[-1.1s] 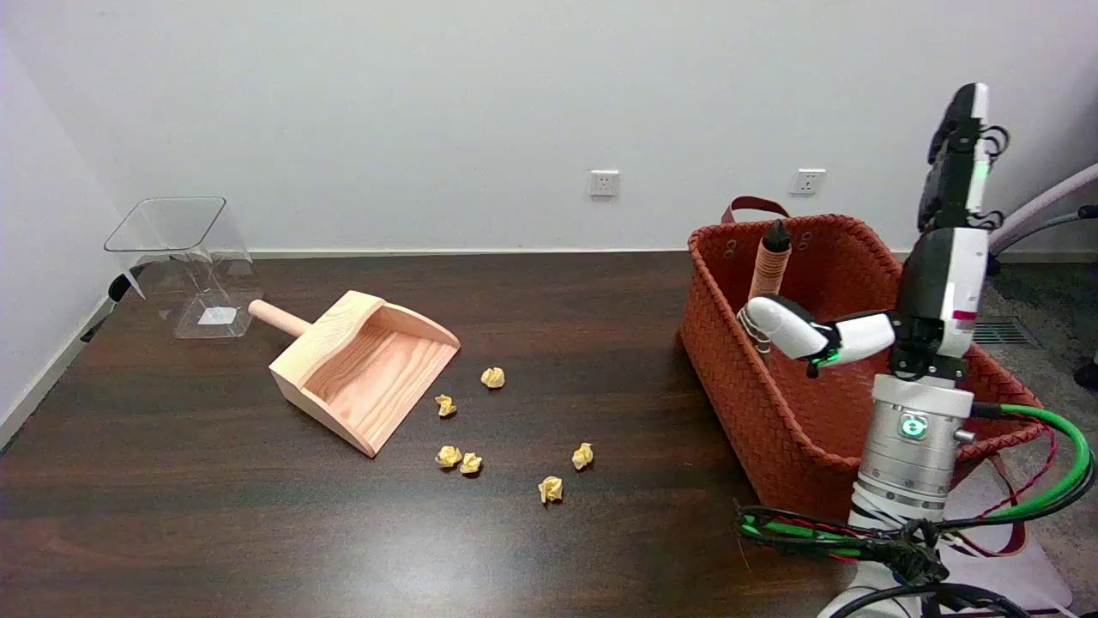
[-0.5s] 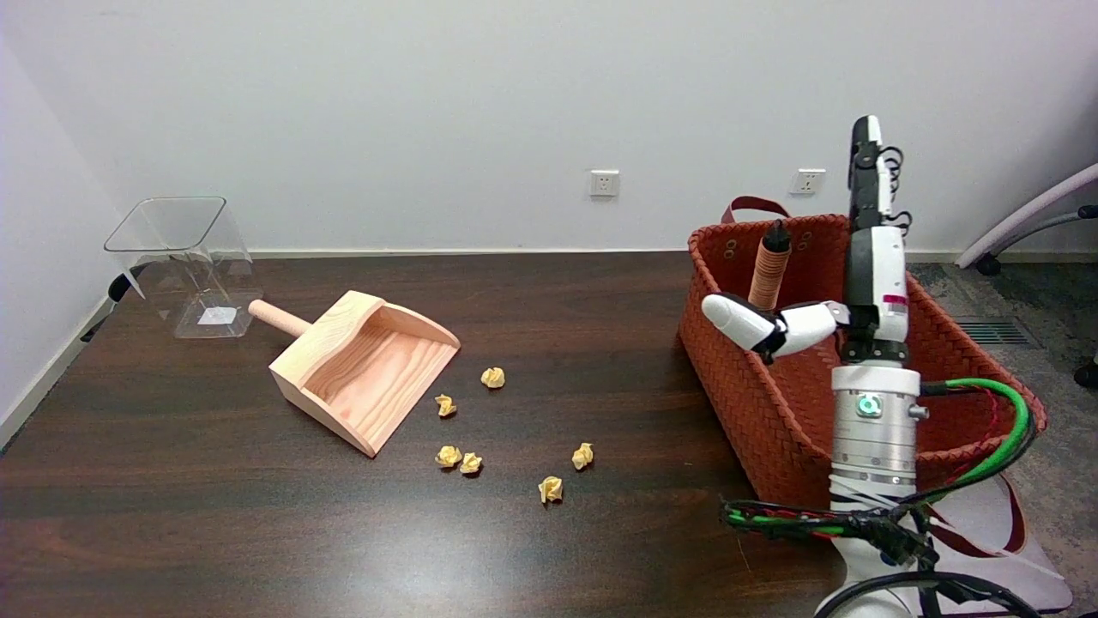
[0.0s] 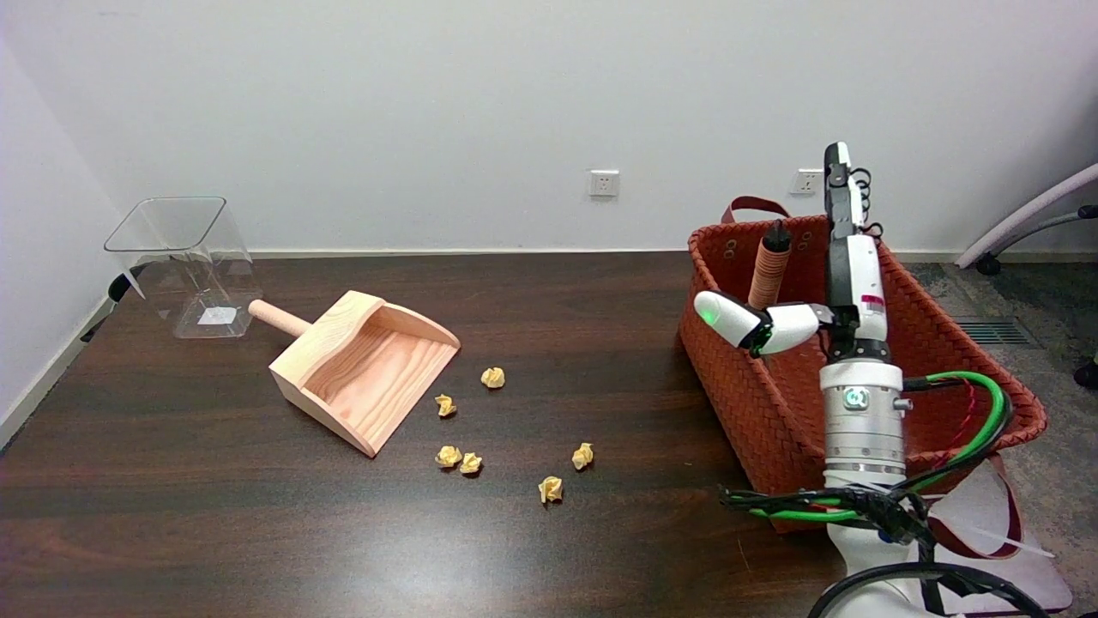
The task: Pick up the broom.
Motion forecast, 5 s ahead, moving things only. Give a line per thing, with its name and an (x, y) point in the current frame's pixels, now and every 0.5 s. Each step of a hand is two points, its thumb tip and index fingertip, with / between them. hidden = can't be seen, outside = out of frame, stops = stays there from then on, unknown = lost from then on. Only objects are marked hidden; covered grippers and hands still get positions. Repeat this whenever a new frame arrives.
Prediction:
small broom with orange wrapped handle: (758, 326) (756, 326) (751, 324) (756, 325) (761, 326) (765, 323) (763, 297) (753, 245) (700, 227) (646, 208) (614, 197)
white five-fingered robot hand: (698, 300)/(837, 146) (695, 308)/(817, 172) (691, 311)/(798, 185) (689, 289)/(769, 212) (686, 266)/(741, 238) (679, 254)/(722, 244) (693, 225)/(717, 216) (671, 175)/(698, 166) (607, 158)/(633, 148) (543, 141)/(568, 130) (504, 130)/(528, 118)

